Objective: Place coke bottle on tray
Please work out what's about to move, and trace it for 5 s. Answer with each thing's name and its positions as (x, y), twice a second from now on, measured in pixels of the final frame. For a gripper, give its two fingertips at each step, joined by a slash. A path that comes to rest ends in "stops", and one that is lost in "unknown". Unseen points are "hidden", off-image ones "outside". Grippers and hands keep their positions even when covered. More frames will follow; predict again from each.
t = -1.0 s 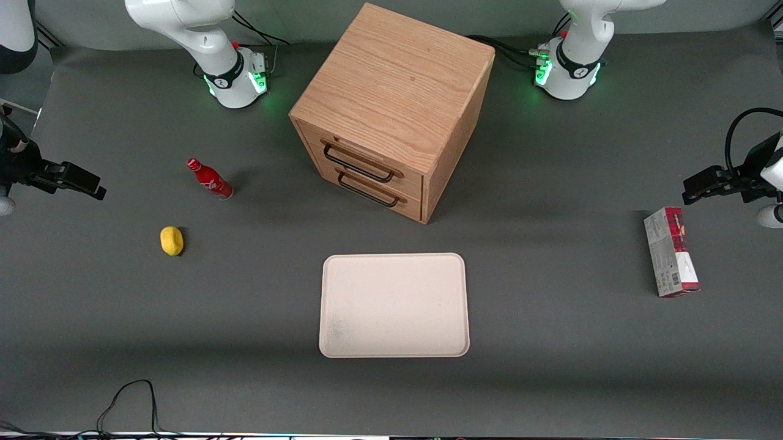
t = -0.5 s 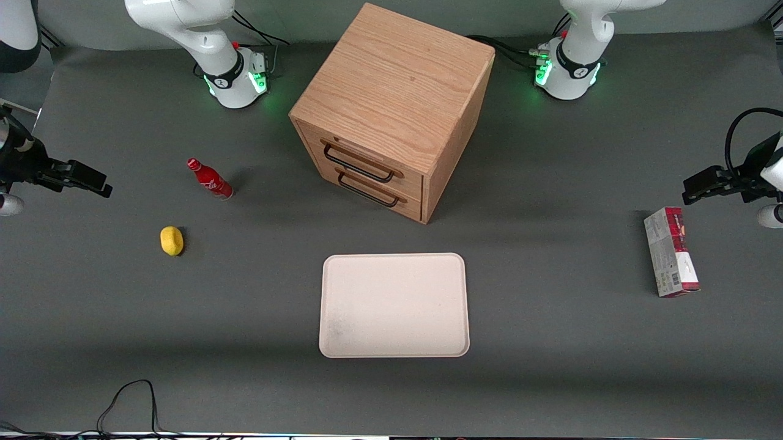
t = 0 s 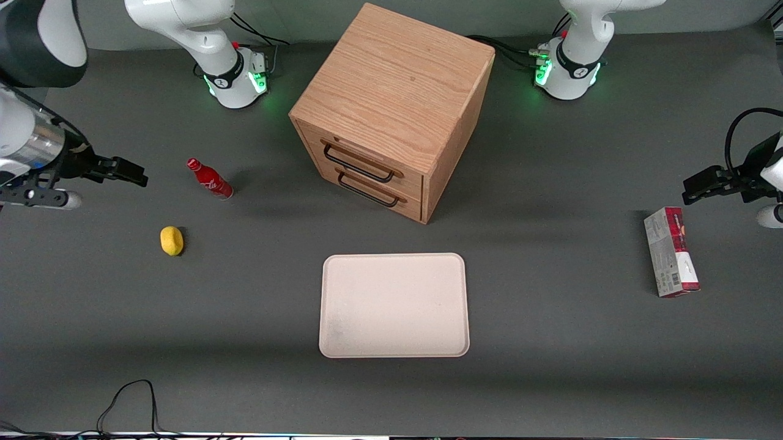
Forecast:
red coke bottle: (212, 180) (212, 180) (212, 180) (212, 180) (210, 181) (191, 194) (171, 208) (166, 227) (204, 249) (256, 272) (305, 297)
gripper: (105, 180)/(145, 183) (157, 172)/(190, 174) (180, 171)/(211, 172) (184, 171)/(215, 171) (194, 173)/(208, 173) (194, 175)/(205, 175) (156, 193)/(168, 194) (120, 222)/(135, 223) (152, 239)/(167, 240) (245, 269)/(260, 271) (293, 292)/(307, 294)

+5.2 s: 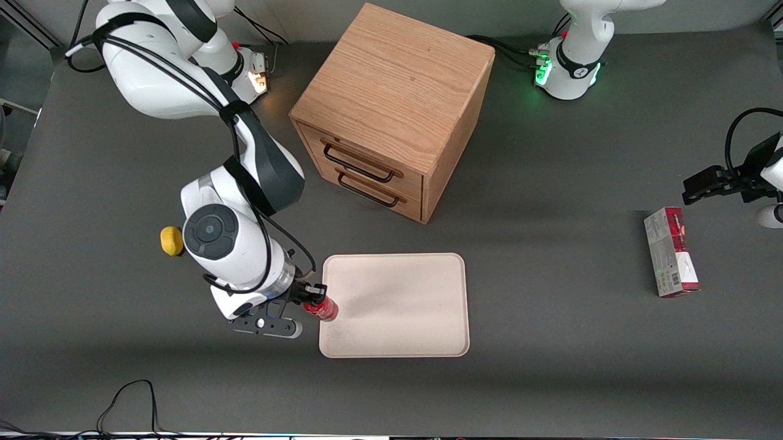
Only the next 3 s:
red coke bottle: (321, 307) (329, 321) (335, 327) stops
gripper: (302, 300)/(315, 302) (313, 314)/(326, 315) (319, 321)/(331, 322) (304, 323)/(340, 326) (261, 303)/(303, 306) (152, 218)/(199, 219) (67, 154)/(113, 154)

